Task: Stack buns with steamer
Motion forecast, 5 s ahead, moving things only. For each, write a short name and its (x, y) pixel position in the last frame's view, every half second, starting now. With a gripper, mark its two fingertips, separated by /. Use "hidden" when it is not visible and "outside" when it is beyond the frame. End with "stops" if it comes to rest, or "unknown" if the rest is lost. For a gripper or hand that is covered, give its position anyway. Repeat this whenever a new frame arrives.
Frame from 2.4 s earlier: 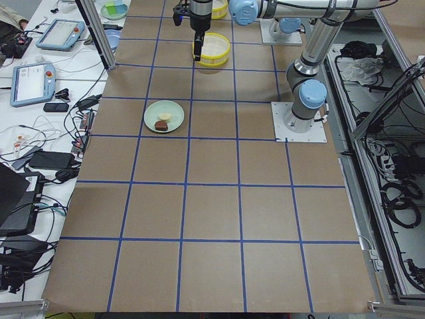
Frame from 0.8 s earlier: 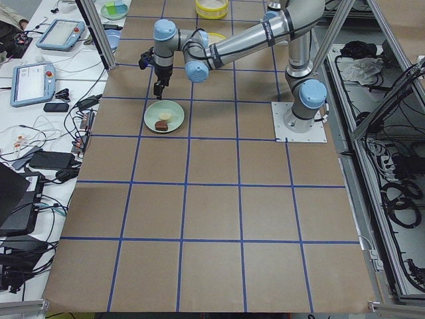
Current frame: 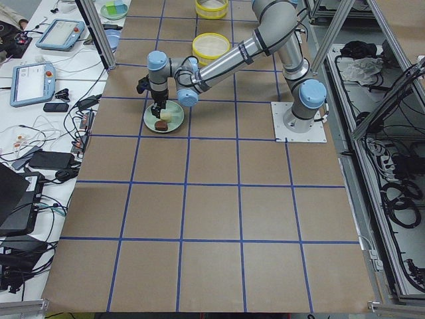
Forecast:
pale cream bun: (165, 116) (167, 118) (170, 101) (186, 73) (207, 44) (214, 45) (216, 48) (216, 50) (216, 51) hidden hidden
yellow steamer tier: (212, 7) (212, 5) hidden hidden hidden hidden hidden hidden hidden (207, 28) (208, 32)
robot's left gripper: (159, 118)/(164, 109) (162, 118)/(164, 116) (165, 104)/(165, 103) (183, 60)/(183, 59) (204, 40)/(204, 39) (214, 47)/(214, 46) (214, 50)/(214, 46) (207, 51)/(206, 40) (185, 68)/(187, 56) (170, 97)/(175, 86) (159, 120)/(164, 108)
robot's right gripper: outside outside outside outside outside outside outside outside (206, 1)/outside (206, 20)/(205, 19) (206, 26)/(206, 25)

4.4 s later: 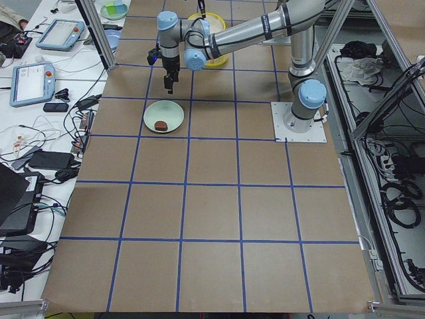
brown bun: (161, 126) (161, 125) (162, 125) (162, 125) (169, 106) (179, 84) (189, 61) (199, 39) (208, 34) (212, 39) (213, 42)
yellow steamer tier: (207, 28) (208, 31) (209, 35) (210, 38) stops
robot's left gripper: (172, 93)/(177, 82) (160, 117)/(165, 106) (159, 128)/(164, 118) (162, 126)/(163, 124) (169, 108)/(169, 107) (181, 78)/(181, 77) (191, 56)/(191, 55) (198, 39)/(198, 38) (210, 34)/(210, 32) (212, 38)/(212, 36) (211, 42)/(211, 30)
robot's right gripper: (206, 19)/(206, 18) (206, 26)/(206, 25) (207, 26)/(207, 25) (209, 27)/(208, 26) (210, 29)/(209, 28) (209, 29)/(209, 28) (209, 29)/(209, 28) (206, 18)/(204, 12) outside outside outside

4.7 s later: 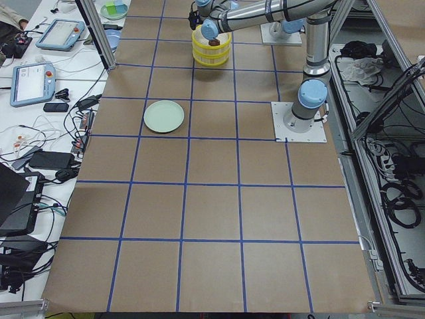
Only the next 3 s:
robot's left gripper: (212, 39)/(212, 34) (209, 44)/(208, 30) (195, 42)/(197, 31) (191, 43)/(193, 31) (191, 57)/(193, 44) stops

